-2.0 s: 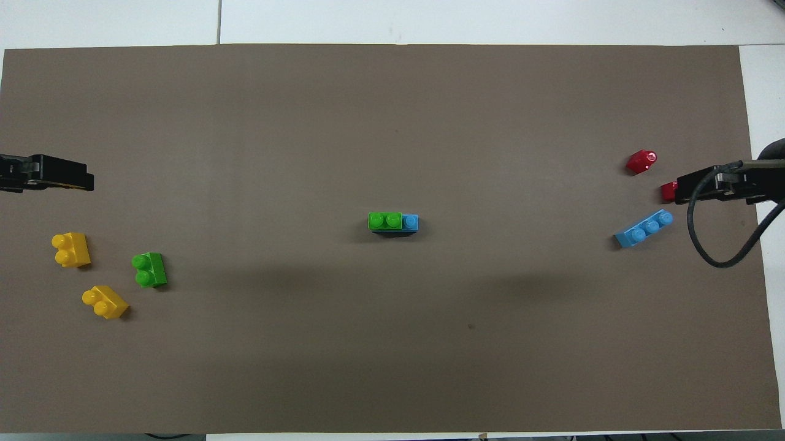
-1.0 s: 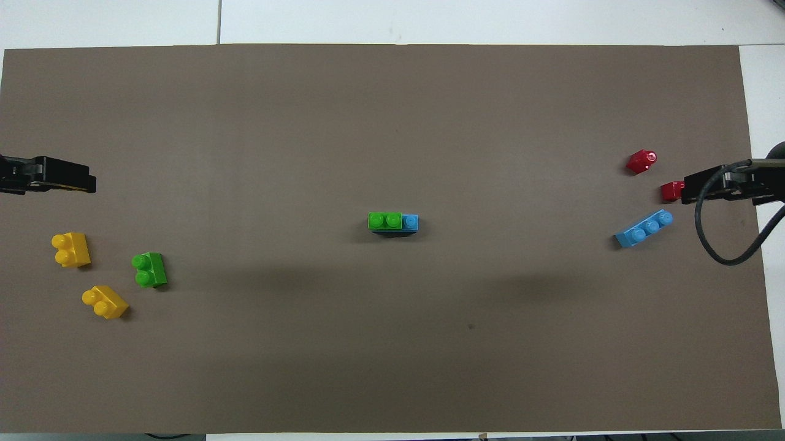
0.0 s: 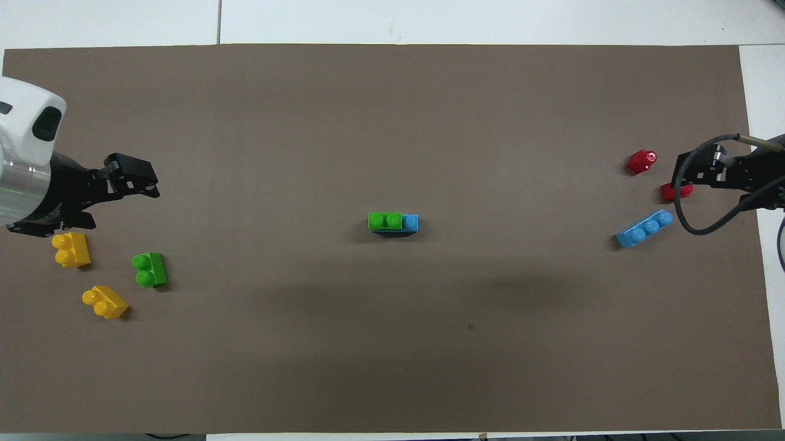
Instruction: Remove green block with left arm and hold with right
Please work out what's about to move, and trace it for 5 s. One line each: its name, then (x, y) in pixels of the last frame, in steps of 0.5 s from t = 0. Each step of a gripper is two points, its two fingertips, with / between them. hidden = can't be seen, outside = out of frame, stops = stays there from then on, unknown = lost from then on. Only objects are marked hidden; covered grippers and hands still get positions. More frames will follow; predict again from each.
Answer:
robot's left gripper: (167, 193)/(111, 228) (221, 208)/(178, 253) (241, 189)/(228, 248) (262, 200)/(256, 258) (307, 203)/(310, 257) (340, 208)/(346, 257) (354, 211)/(361, 259) (365, 207)/(374, 254) (371, 205)/(381, 250) stops
robot's right gripper: (724, 208)/(665, 180) (614, 223)/(585, 171) (514, 211)/(504, 155) (474, 211)/(468, 159) (449, 226)/(446, 178) (441, 233)/(439, 186) (423, 237)/(423, 192) (413, 236)/(415, 194) (409, 237)/(411, 195) (405, 223)/(406, 206) (404, 223)/(404, 207)

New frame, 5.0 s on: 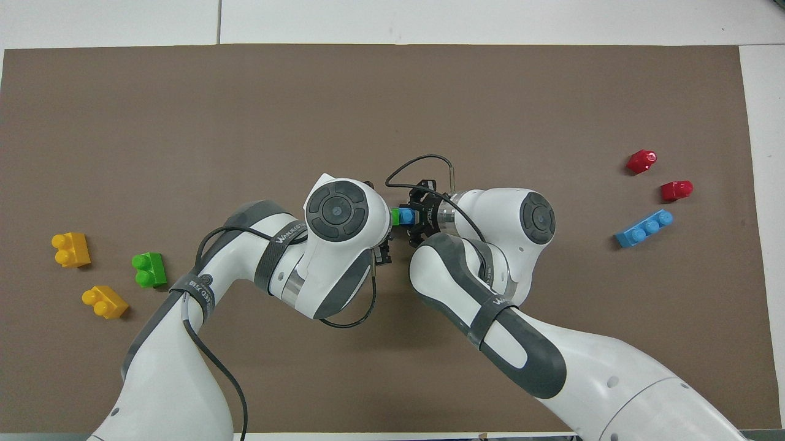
green block: (384, 217) (384, 217) (380, 214) (356, 209) (328, 208) (259, 196) (166, 187) (143, 191) stops
long blue block: (392, 217) (392, 217) (393, 217) (397, 209) (422, 184) (508, 162) (582, 164) (593, 167) (596, 179) (596, 186) (592, 190)
robot's left gripper: (371, 202)/(382, 245) (372, 207)/(376, 224) (371, 206)/(375, 223) (345, 203)/(350, 221) (301, 195)/(301, 213) (220, 178)/(216, 195) (151, 173)/(144, 189) (144, 175)/(137, 190) (146, 173)/(139, 188) (140, 174)/(133, 188) (141, 173)/(133, 189)
robot's right gripper: (404, 223)/(404, 207) (404, 223)/(404, 207) (404, 222)/(404, 206) (407, 217)/(407, 201) (450, 183)/(449, 166) (548, 169)/(545, 151) (598, 172)/(594, 155) (599, 170)/(594, 154) (603, 183)/(599, 167) (603, 193)/(599, 178) (606, 197)/(599, 173)

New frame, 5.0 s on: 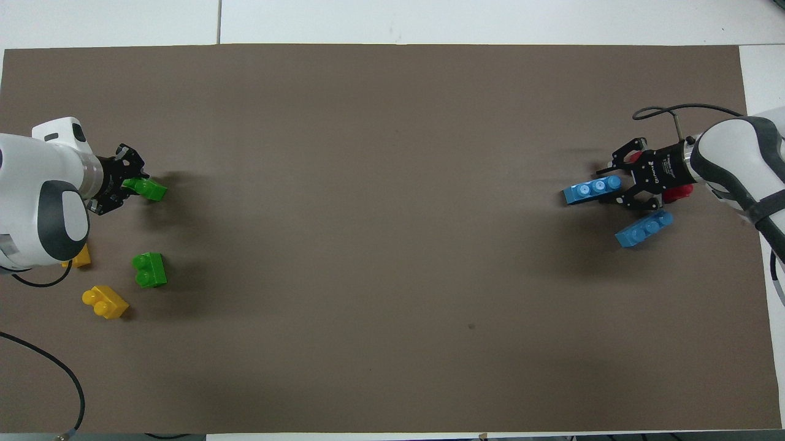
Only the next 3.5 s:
robot's left gripper: (141, 173)/(133, 189) (144, 161)/(124, 198) (132, 145)/(109, 183) (111, 139)/(70, 170) (104, 152)/(51, 174) (96, 174)/(34, 186) (94, 183)/(28, 193) (85, 197)/(17, 207)
robot's right gripper: (605, 196)/(599, 175) (612, 192)/(604, 163) (617, 182)/(610, 152) (653, 175)/(631, 131) (705, 171)/(660, 133) (748, 187)/(681, 177) (759, 187)/(689, 187) (772, 191)/(700, 194)

